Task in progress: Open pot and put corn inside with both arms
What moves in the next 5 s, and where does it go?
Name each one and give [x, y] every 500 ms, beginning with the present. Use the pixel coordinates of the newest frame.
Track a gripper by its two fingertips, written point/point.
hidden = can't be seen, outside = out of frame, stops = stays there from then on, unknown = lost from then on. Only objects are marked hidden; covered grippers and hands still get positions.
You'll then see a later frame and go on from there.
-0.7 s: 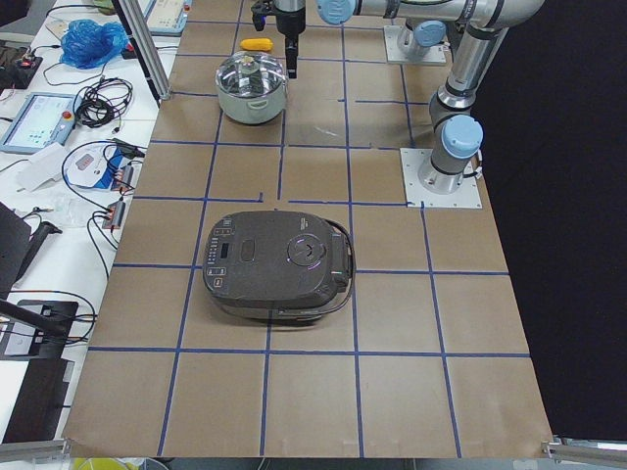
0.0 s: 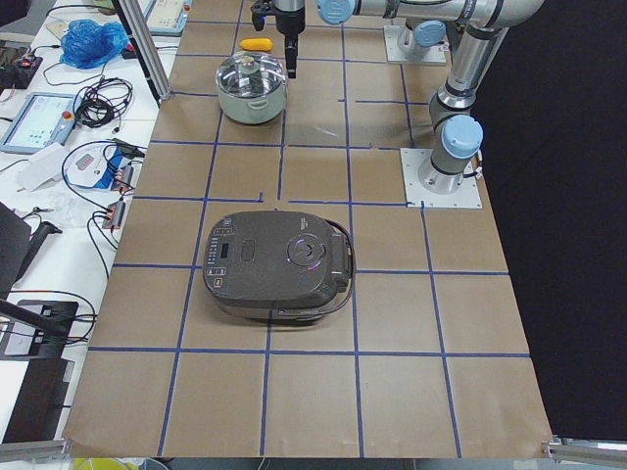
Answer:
glass pot lid: [251, 72] [251, 72] [251, 72] [251, 72] [251, 72] [249, 71] [245, 66] [241, 88] [236, 128] [235, 160] [240, 167]
yellow corn cob: [257, 44] [257, 44] [257, 44] [257, 44] [257, 44] [255, 41] [251, 32] hidden hidden hidden hidden
left gripper: [292, 78]/[292, 71] [274, 69]/[275, 61] [256, 66]/[257, 58] [244, 69]/[246, 60] [243, 71]/[245, 62] [242, 69]/[243, 62] [238, 63]/[239, 57] [233, 84]/[234, 79] [229, 125]/[230, 120] [227, 159]/[228, 153] [238, 152]/[239, 146]
right gripper: outside outside outside [251, 43]/[252, 36] [252, 47]/[253, 40] [252, 46]/[253, 39] [248, 36]/[249, 30] [246, 38]/[247, 33] [246, 49]/[247, 43] [245, 62]/[246, 56] [244, 76]/[245, 70]

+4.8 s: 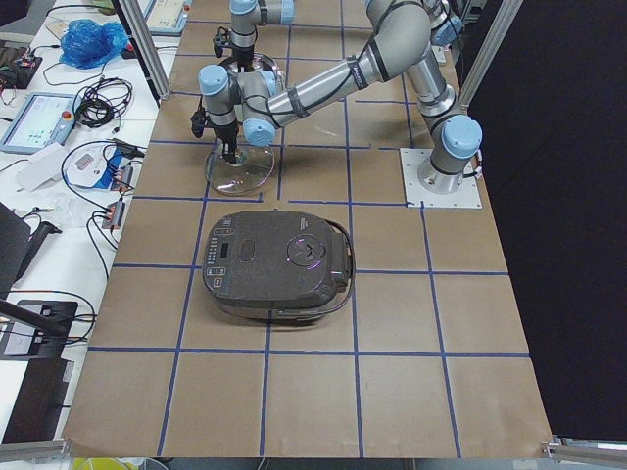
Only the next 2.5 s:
left gripper: [232, 164]/[233, 158] [248, 134]/[249, 127] [264, 105]/[265, 96] [275, 85]/[276, 77] [279, 84]/[280, 75] [281, 82]/[282, 74]

